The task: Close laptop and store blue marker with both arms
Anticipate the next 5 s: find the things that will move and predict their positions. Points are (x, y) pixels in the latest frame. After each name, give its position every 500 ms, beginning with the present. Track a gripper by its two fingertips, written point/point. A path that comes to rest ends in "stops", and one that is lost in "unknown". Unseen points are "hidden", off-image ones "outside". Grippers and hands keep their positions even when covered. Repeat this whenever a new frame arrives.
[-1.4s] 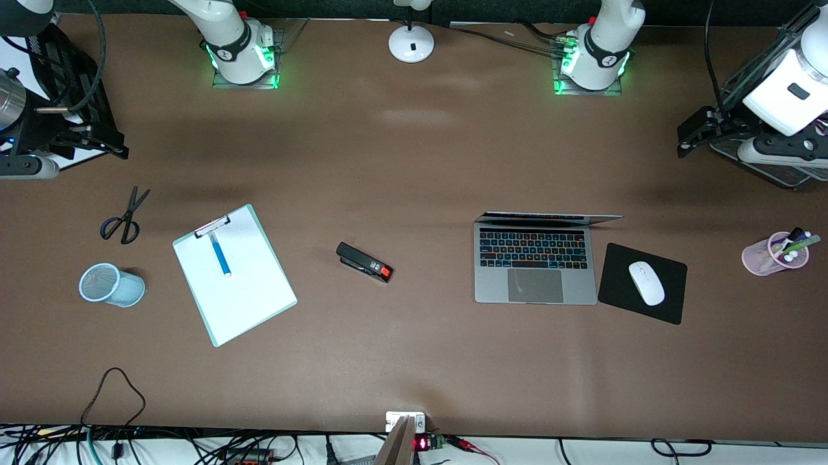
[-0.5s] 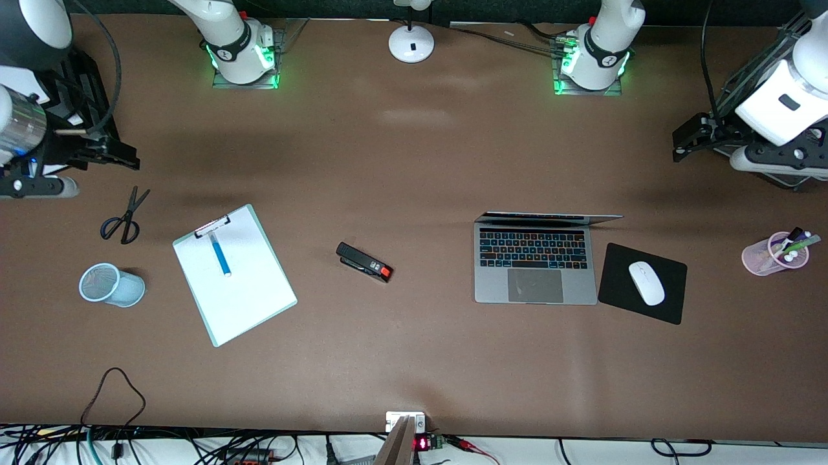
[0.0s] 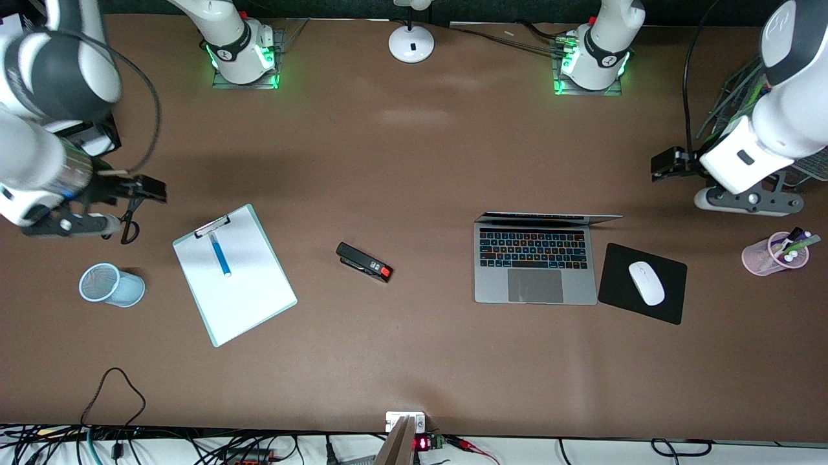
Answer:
robot's left gripper: (655, 177)/(706, 181) (641, 179)/(689, 184) (600, 174)/(646, 176) (556, 178)/(600, 176) (541, 185)/(582, 183) (532, 209)/(572, 207) (530, 219)/(569, 218) (528, 233)/(567, 231) (523, 251)/(561, 248) (517, 261)/(554, 259) (512, 276)/(547, 273)
robot's right gripper: (116, 201)/(161, 198) (153, 249)/(194, 243) (183, 278)/(220, 266) (201, 282)/(232, 265) (205, 282)/(235, 265) (213, 281)/(234, 269) (217, 280)/(233, 271) (219, 279)/(231, 272) stops

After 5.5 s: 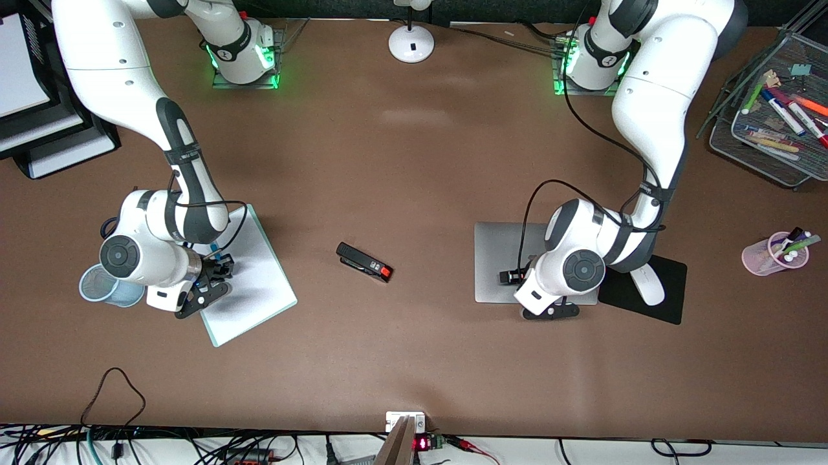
blue marker: (219, 253) (183, 251) (147, 250) hidden (85, 296) (87, 302) (95, 304) (105, 292) (101, 277) (99, 268) (100, 262)
robot's left gripper: (508, 279)/(542, 276) (509, 289)/(543, 286) (543, 306)/(583, 304) (570, 294)/(616, 290) (594, 273)/(643, 267) (627, 259)/(680, 252) (646, 237)/(702, 229) (669, 227)/(723, 224) (676, 221)/(731, 219) (709, 191)/(766, 195) (715, 188)/(771, 195)
robot's right gripper: (222, 278)/(227, 275) (203, 276)/(208, 272) (163, 282)/(169, 277) (134, 289)/(140, 283) (99, 302)/(105, 296) (97, 313)/(102, 307) (108, 310)/(111, 303) (116, 295)/(118, 289) (114, 275)/(115, 269) (107, 263)/(108, 257) (104, 251)/(105, 245)

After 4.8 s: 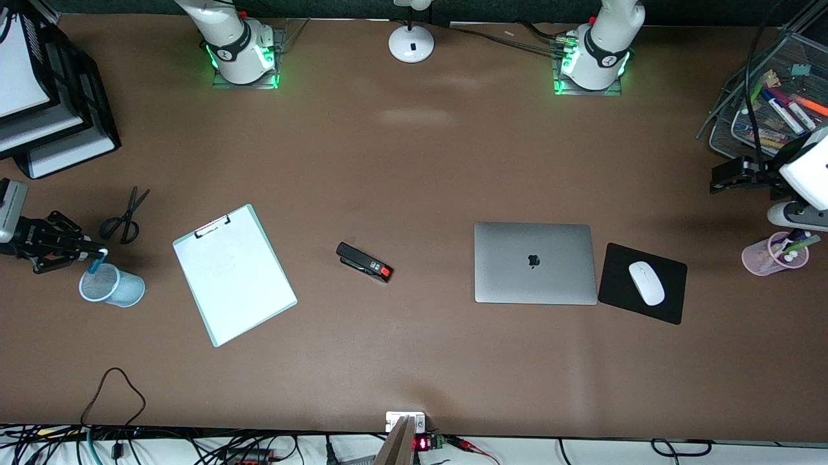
blue marker: (97, 262) (104, 263) (111, 264) (111, 268) (110, 273) stops
robot's left gripper: (713, 189)/(770, 195) (705, 180)/(761, 186) (704, 175)/(757, 180) (704, 175)/(758, 181) (705, 173)/(760, 178) (700, 165)/(755, 172) (710, 147)/(769, 153) (696, 133)/(754, 140) stops
robot's right gripper: (104, 255)/(105, 249) (110, 252)/(111, 246) (117, 255)/(118, 250) (109, 262)/(110, 257) (109, 261)/(110, 260) (93, 272)/(100, 249) (71, 271)/(85, 229) (90, 261)/(114, 220) (101, 241)/(140, 219) (90, 188)/(136, 183) (41, 158)/(89, 157)

